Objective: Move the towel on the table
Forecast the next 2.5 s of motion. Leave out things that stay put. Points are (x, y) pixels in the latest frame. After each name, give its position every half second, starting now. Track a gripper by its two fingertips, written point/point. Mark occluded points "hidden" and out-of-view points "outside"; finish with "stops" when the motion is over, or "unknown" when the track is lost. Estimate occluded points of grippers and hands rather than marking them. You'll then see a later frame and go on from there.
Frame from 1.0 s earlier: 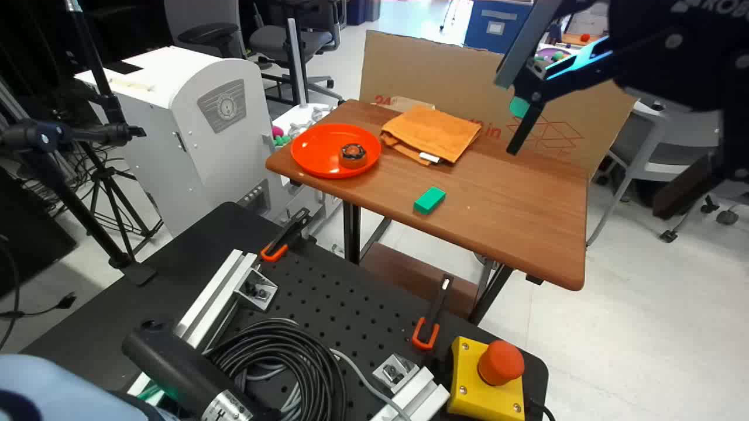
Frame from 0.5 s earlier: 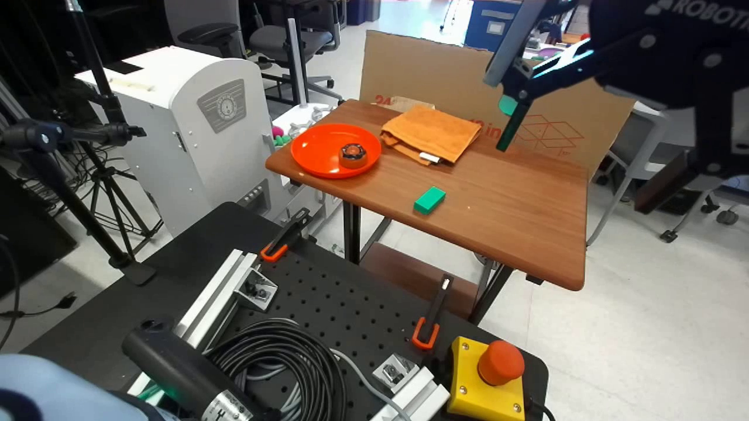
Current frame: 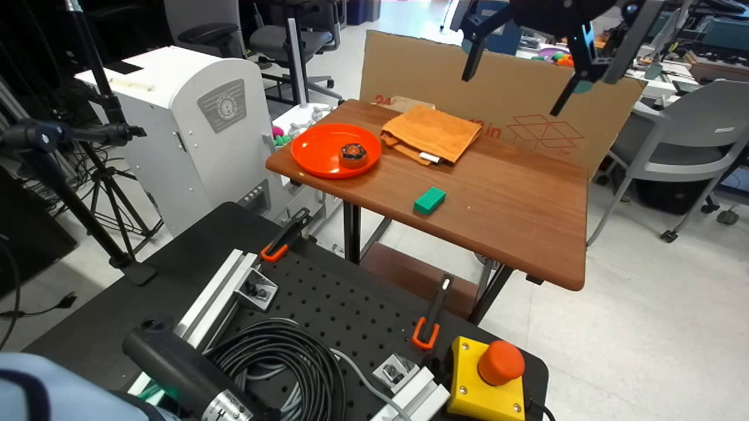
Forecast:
orange towel: (431, 133) (431, 133) (431, 133) (440, 138) (469, 154) (491, 166)
robot gripper: (465, 80)/(554, 113) (450, 71)/(510, 92) (422, 88)/(466, 104) (409, 106)/(449, 120) (440, 135)/(482, 151) (466, 158)/(509, 175)

